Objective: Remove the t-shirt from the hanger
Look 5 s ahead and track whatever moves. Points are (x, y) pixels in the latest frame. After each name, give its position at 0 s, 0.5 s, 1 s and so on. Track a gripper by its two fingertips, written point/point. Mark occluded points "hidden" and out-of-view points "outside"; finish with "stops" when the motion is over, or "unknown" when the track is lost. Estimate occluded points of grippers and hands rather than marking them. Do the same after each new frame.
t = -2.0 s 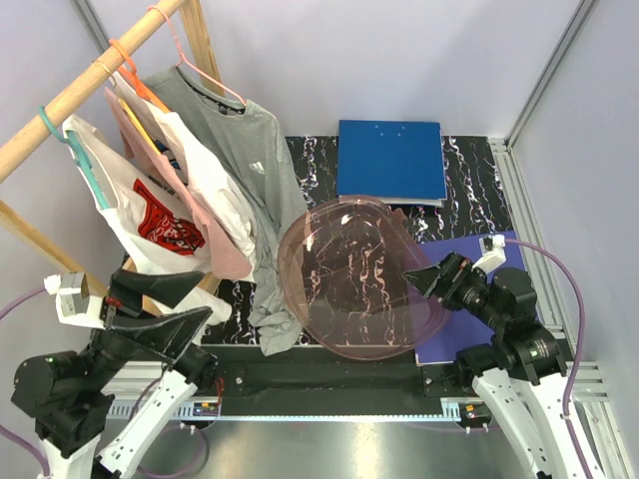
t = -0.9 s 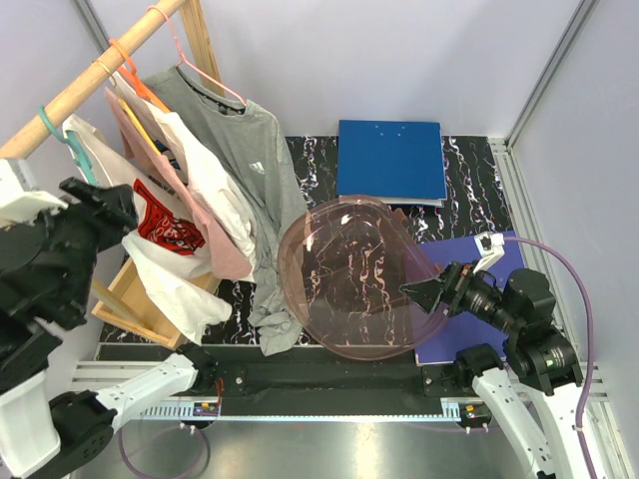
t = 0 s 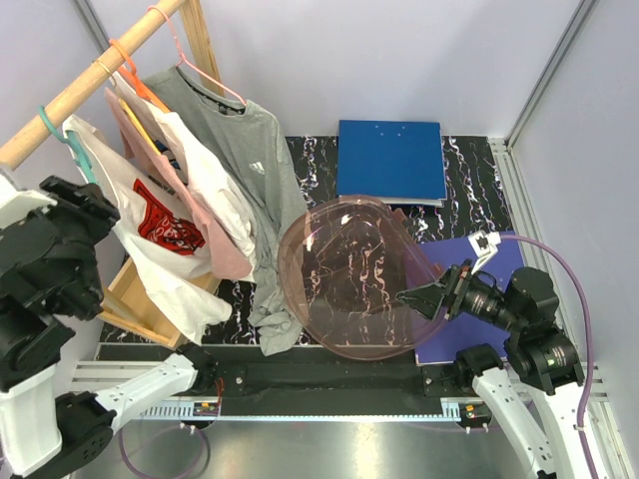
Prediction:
white t-shirt with red print: (152, 228) (153, 228) (159, 234) (155, 247) (164, 273) (168, 289) (164, 293) (171, 290) (185, 285) (201, 288) (215, 312)
teal hanger: (82, 160) (82, 159) (81, 159) (68, 164) (95, 202) (99, 219) (103, 222) (105, 232) (115, 264) (130, 295) (134, 329)
pink t-shirt: (185, 198) (185, 198) (185, 197) (187, 194) (187, 195) (185, 196) (185, 196) (185, 196) (185, 196) (184, 194) (182, 184)
robot's left gripper: (73, 198)/(96, 181) (80, 189)/(97, 175) (103, 169)/(106, 167) (84, 175)/(87, 173) (108, 219)/(111, 218) (112, 231)/(113, 229) (116, 233)/(118, 231) (113, 232)/(115, 230) (108, 238)/(109, 236) (139, 277)/(140, 276) (142, 318)/(143, 319)
robot's right gripper: (397, 292)/(413, 287) (396, 294)/(410, 288) (394, 291)/(409, 285) (392, 288)/(407, 280) (360, 307)/(372, 289) (229, 344)/(247, 302) (161, 370)/(178, 327) (197, 367)/(197, 367) (243, 367)/(243, 367) (228, 329)/(229, 324) (250, 301)/(266, 266)

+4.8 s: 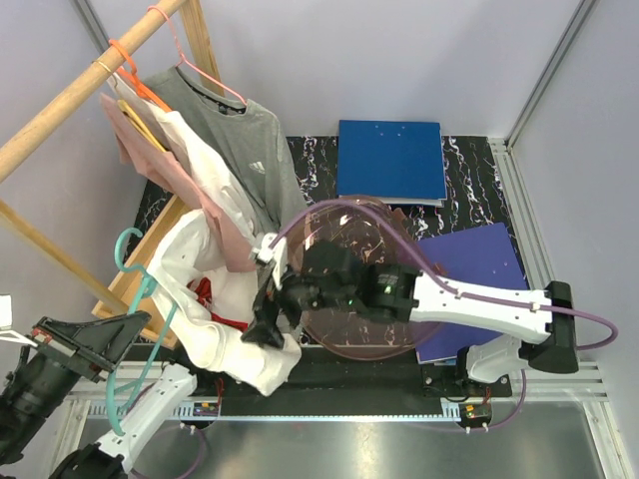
white t-shirt with red print: (218, 307) (208, 321) (211, 329) (231, 312) (286, 241) (353, 159) (377, 200) (366, 250) (356, 282) stops
teal hanger: (142, 317) (116, 355) (117, 364) (130, 354) (140, 318) (122, 287) (108, 275) (92, 250) (91, 217) (75, 225) (64, 238)
white t-shirt with blue print: (195, 168) (195, 165) (195, 165) (193, 162) (188, 155) (184, 148) (192, 160) stops
robot's left gripper: (146, 307)/(147, 307) (112, 350)/(112, 352) (122, 364)/(122, 365) (119, 365)/(118, 367) (113, 339)/(112, 340) (116, 295)/(117, 295) (112, 276)/(114, 275) (100, 245)/(101, 243) (98, 203)/(99, 201) (64, 202)/(65, 200) (62, 217)/(63, 214)
robot's right gripper: (242, 337)/(255, 300) (241, 282)/(254, 243) (223, 274)/(233, 238) (234, 253)/(234, 253) (340, 132)/(340, 132) outside (363, 84)/(363, 84) (343, 186)/(343, 186) (332, 252)/(353, 247) (341, 262)/(362, 254) (344, 268)/(365, 260)

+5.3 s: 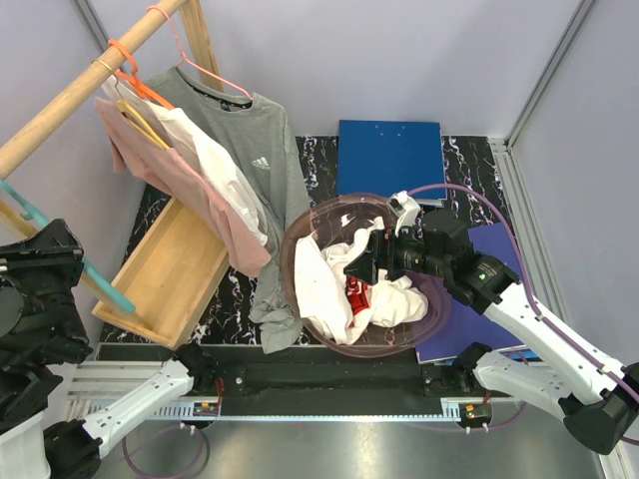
pink t-shirt: (184, 190) (184, 190) (184, 190) (184, 190) (184, 190) (184, 190) (186, 191) (188, 193) (188, 203) (165, 223) (172, 258)
yellow hanger: (138, 124) (138, 124) (138, 124) (138, 124) hidden hidden hidden hidden hidden (89, 174) (103, 218)
robot's left gripper: (56, 230)/(60, 217) (46, 247)/(53, 222) (35, 263)/(43, 248) (62, 205)/(72, 198) (136, 131)/(159, 116) (129, 119)/(148, 106) (127, 125)/(142, 112) (138, 123)/(139, 122) (118, 122)/(118, 122) (86, 171)/(86, 170) (106, 209)/(106, 209)
robot's right gripper: (344, 269)/(365, 262) (345, 271)/(366, 264) (345, 273)/(365, 265) (345, 275)/(365, 268) (348, 275)/(368, 267) (352, 277)/(371, 269) (352, 278)/(371, 270) (353, 279)/(372, 271) (352, 279)/(371, 271) (346, 283)/(366, 274) (294, 321)/(310, 293)

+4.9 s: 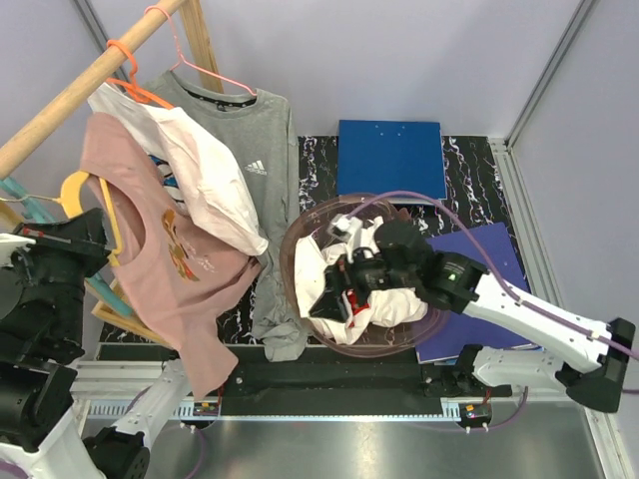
pink t-shirt: (170, 254) (178, 269) (178, 269) (182, 267) (201, 276) (224, 279) (222, 273) (233, 274) (257, 280) (265, 283) (277, 269)
yellow hanger: (100, 215) (112, 229) (116, 230) (123, 231) (140, 242) (152, 256) (152, 286) (159, 316) (166, 330) stops
robot's left gripper: (97, 204)/(97, 204) (109, 218)/(109, 218) (112, 217)/(112, 217) (113, 215)/(113, 215) (117, 211)/(118, 210) (132, 211)/(132, 211) (134, 239)/(134, 239) (167, 267)/(167, 267) (185, 285)/(185, 285) (184, 291)/(185, 291) (181, 290)/(181, 290)
robot's right gripper: (310, 312)/(327, 288) (223, 354)/(237, 313) (190, 363)/(201, 334) (214, 355)/(214, 355) (258, 387)/(258, 387) (287, 386)/(287, 386) (242, 343)/(249, 321) (267, 273)/(284, 242) (283, 263)/(293, 223) (287, 249)/(290, 237) (312, 214)/(312, 214)

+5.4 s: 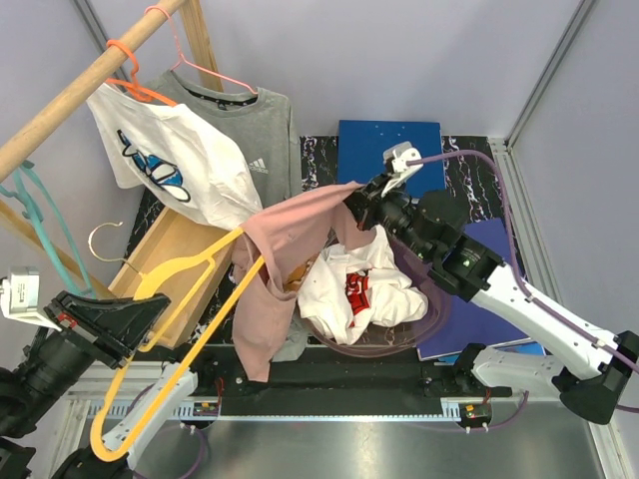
pink t-shirt: (288, 257) (313, 212) (359, 180) (361, 230) (356, 266) (353, 280) stops
yellow hanger: (170, 327) (136, 311) (134, 309) (130, 305) (107, 288) (92, 268) (86, 249) (80, 233) (85, 217) (85, 211) (81, 221)
robot's left gripper: (166, 290)/(166, 290) (117, 289)/(118, 289) (116, 286)/(116, 286) (112, 280)/(112, 280) (100, 255)/(101, 254) (62, 254)/(62, 254) (83, 202)/(83, 202) (62, 196)/(62, 196) (60, 185)/(60, 185) (51, 182)/(51, 182) (59, 202)/(59, 202)
robot's right gripper: (339, 188)/(339, 188) (353, 114)/(353, 114) (411, 28)/(411, 28) (360, 134)/(360, 134) (360, 219)/(360, 219) (354, 262)/(381, 252) (361, 265)/(389, 255) (363, 267)/(391, 258) (360, 272)/(388, 262) stops

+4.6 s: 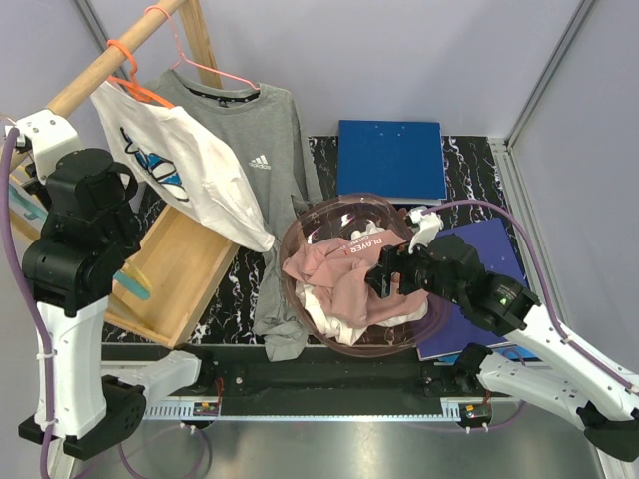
teal hanger: (65, 235) (54, 241) (52, 242) (56, 241) (69, 228) (62, 232) (60, 234) (65, 231) stops
yellow hanger: (84, 212) (80, 225) (80, 210) (78, 227) (80, 220) (72, 213) (70, 217) (74, 216) (77, 215) (82, 214) (78, 218)
white t-shirt with blue print: (180, 165) (180, 165) (180, 165) (180, 165) (180, 165) (184, 166) (186, 168) (186, 168) (186, 169) (183, 179) (162, 218)
orange hanger: (138, 87) (138, 87) (138, 87) (138, 87) (138, 87) hidden hidden (138, 87) hidden hidden (90, 124)
robot's left gripper: (54, 187)/(54, 187) (54, 209)/(59, 206) (44, 218)/(79, 199) (27, 227)/(69, 202) (119, 140)/(151, 124) (168, 93)/(189, 79) (152, 95)/(172, 79) (138, 99)/(158, 82) (151, 100)/(162, 91) (146, 97)/(148, 95) (105, 133)/(107, 131)

